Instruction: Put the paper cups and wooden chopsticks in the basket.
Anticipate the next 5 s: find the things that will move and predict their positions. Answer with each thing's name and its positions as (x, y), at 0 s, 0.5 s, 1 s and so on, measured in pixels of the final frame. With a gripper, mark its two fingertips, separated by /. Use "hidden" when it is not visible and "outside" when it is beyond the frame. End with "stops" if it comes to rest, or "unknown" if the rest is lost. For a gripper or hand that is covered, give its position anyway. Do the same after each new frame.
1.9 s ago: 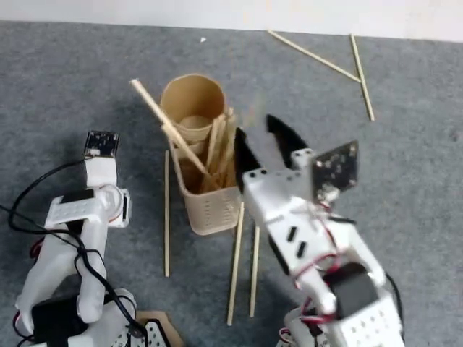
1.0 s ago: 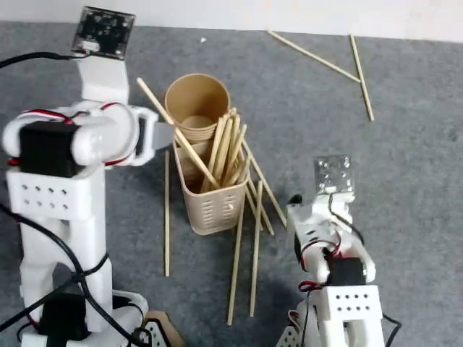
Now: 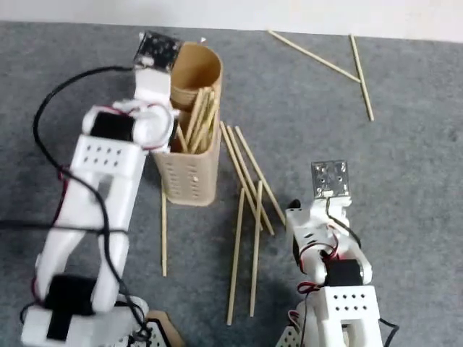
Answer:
beige plastic basket: (187, 149) (181, 127) (178, 128) (184, 128) (175, 129) stops
stack of brown paper cups: (192, 77) (183, 53) (180, 55) (190, 55) (176, 56) (184, 56) stops
bundle of wooden chopsticks: (199, 127) (192, 98) (189, 100) (198, 101) (185, 101) (194, 101) stops
wooden chopstick: (164, 94) (158, 67) (154, 68) (164, 67) (150, 69) (158, 68) stops
left gripper: (153, 132)/(166, 134) (145, 98)/(158, 100) (99, 81)/(113, 79) (106, 66)/(121, 65) (127, 56)/(141, 56) (101, 55)/(116, 54) (85, 64)/(100, 61) (85, 121)/(98, 119) (84, 178)/(97, 177) (85, 213)/(98, 212) (85, 213)/(98, 212)
right gripper: (296, 200)/(326, 197) (296, 200)/(326, 197) (296, 200)/(326, 197) (296, 200)/(326, 197) (296, 200)/(326, 197) (296, 200)/(326, 197) (295, 202)/(324, 198) (273, 211)/(301, 205) (252, 221)/(278, 213) (230, 244)/(257, 231) (231, 247)/(258, 235)

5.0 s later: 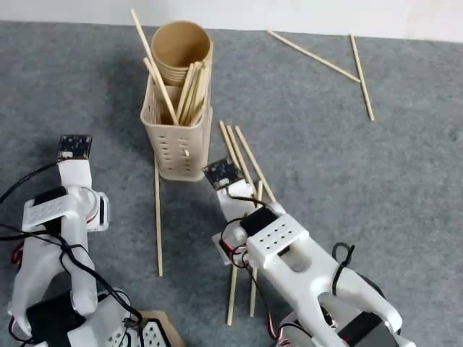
wooden chopstick: (236, 257) (241, 260) (245, 194) (243, 114) (221, 70) (188, 101) stops
wooden chopstick: (256, 249) (256, 249) (252, 186) (245, 110) (224, 68) (194, 103) stops
wooden chopstick: (240, 176) (240, 176) (240, 176) (240, 176) (240, 176) (240, 176) (240, 176) (240, 176) (240, 176) (241, 169) (245, 137)
wooden chopstick: (250, 180) (250, 180) (249, 180) (249, 181) (249, 181) (249, 181) (249, 181) (249, 181) (247, 181) (248, 174) (250, 141)
wooden chopstick: (263, 179) (263, 179) (263, 179) (263, 179) (263, 179) (263, 179) (263, 179) (263, 179) (261, 179) (255, 174) (255, 141)
right gripper: (231, 247)/(258, 235) (236, 250)/(259, 242) (242, 191)/(256, 187) (231, 94)/(242, 92) (195, 7)/(214, 4) (175, 38)/(204, 27) (220, 122)/(245, 110) (244, 180)/(267, 167) (242, 187)/(262, 176) (240, 178)/(255, 170) (245, 145)/(257, 139)

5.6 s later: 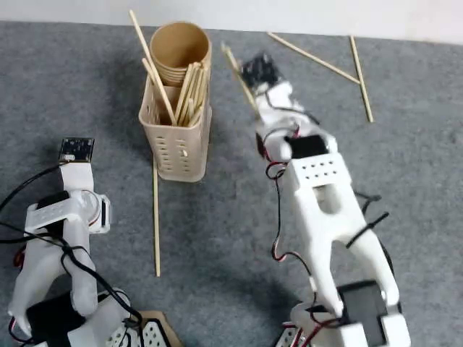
wooden chopstick: (250, 99) (210, 84) (169, 69) (162, 87) (156, 98) (152, 98) stops
wooden chopstick: (252, 102) (212, 86) (171, 71) (165, 84) (160, 92) (156, 93) stops
wooden chopstick: (255, 102) (214, 88) (173, 74) (181, 154) (179, 206) (172, 214) stops
left gripper: (87, 214)/(99, 213) (87, 214)/(99, 213) (87, 214)/(99, 213) (87, 214)/(99, 213) (87, 214)/(99, 213) (89, 200)/(107, 201) (104, 184)/(133, 189) (133, 199)/(158, 202) (133, 202)/(158, 202) (121, 194)/(149, 187) (126, 207)/(154, 198)
right gripper: (250, 106)/(259, 101) (206, 90)/(218, 86) (161, 74)/(176, 70) (165, 72)/(185, 63) (187, 55)/(211, 45) (234, 87)/(261, 78) (283, 162)/(307, 157) (291, 212)/(303, 210) stops

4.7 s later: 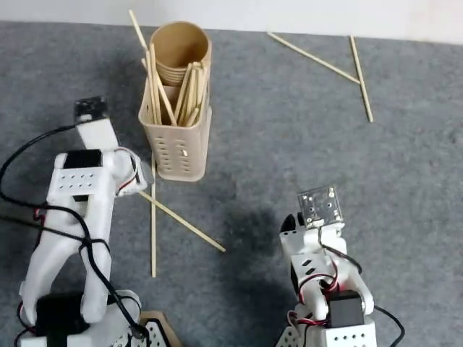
wooden chopstick: (153, 214) (153, 214) (150, 215) (149, 217) (106, 160) (94, 43) (161, 38) (181, 68) (187, 103) (188, 110) (188, 110)
wooden chopstick: (172, 214) (172, 214) (162, 217) (147, 210) (103, 155) (93, 39) (161, 37) (183, 81) (192, 110) (194, 114) (194, 114)
left gripper: (116, 190)/(146, 181) (132, 218)/(160, 210) (145, 213)/(157, 208) (140, 202)/(147, 199) (92, 146)/(100, 141) (80, 25)/(89, 21) (154, 22)/(163, 22) (145, 25)/(167, 28) (52, 77)/(74, 71) (50, 134)/(70, 127) (74, 188)/(92, 185)
right gripper: (290, 215)/(300, 213) (290, 212)/(300, 210) (290, 212)/(300, 210) (290, 212)/(300, 210) (290, 212)/(300, 210) (290, 213)/(299, 211) (289, 215)/(299, 213) (289, 215)/(299, 213) (321, 202)/(332, 201) (336, 167)/(350, 167) (345, 129)/(363, 130)

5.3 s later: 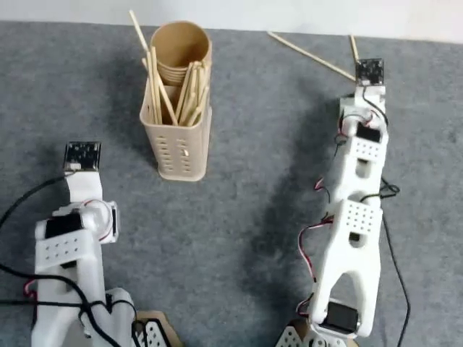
wooden chopstick: (314, 57) (309, 60) (294, 67) (271, 75) (243, 82) (235, 86) (234, 86) (234, 86) (234, 86) (228, 96) (230, 101)
wooden chopstick: (362, 78) (352, 94) (330, 115) (301, 116) (276, 110) (266, 138) (260, 131) (253, 137) (254, 137) (252, 140) (271, 65)
right gripper: (351, 106)/(371, 107) (349, 119)/(357, 119) (331, 133)/(338, 131) (307, 135)/(314, 131) (283, 131)/(289, 128) (267, 146)/(274, 142) (257, 133)/(265, 130) (244, 130)/(256, 126) (240, 129)/(256, 124) (245, 133)/(253, 129) (267, 52)/(276, 51)

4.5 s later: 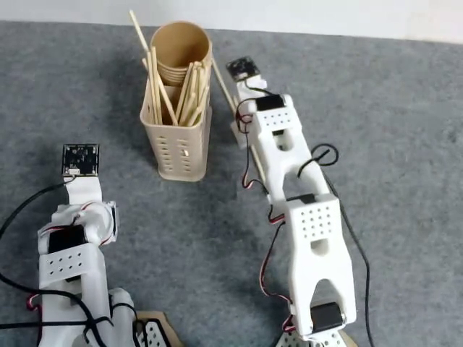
wooden chopstick: (228, 96) (230, 101) (230, 101) hidden hidden (230, 101) (229, 103) (228, 107) stops
wooden chopstick: (252, 140) (271, 65) (213, 47) (178, 56) (153, 93) stops
right gripper: (245, 133)/(253, 129) (267, 52)/(276, 51) (190, 0)/(200, 0) (160, 11)/(173, 8) (162, 31)/(194, 21) (215, 99)/(241, 90) (238, 132)/(261, 123) (242, 140)/(261, 132) (245, 148)/(261, 141) (241, 146)/(259, 138) (237, 145)/(258, 135)

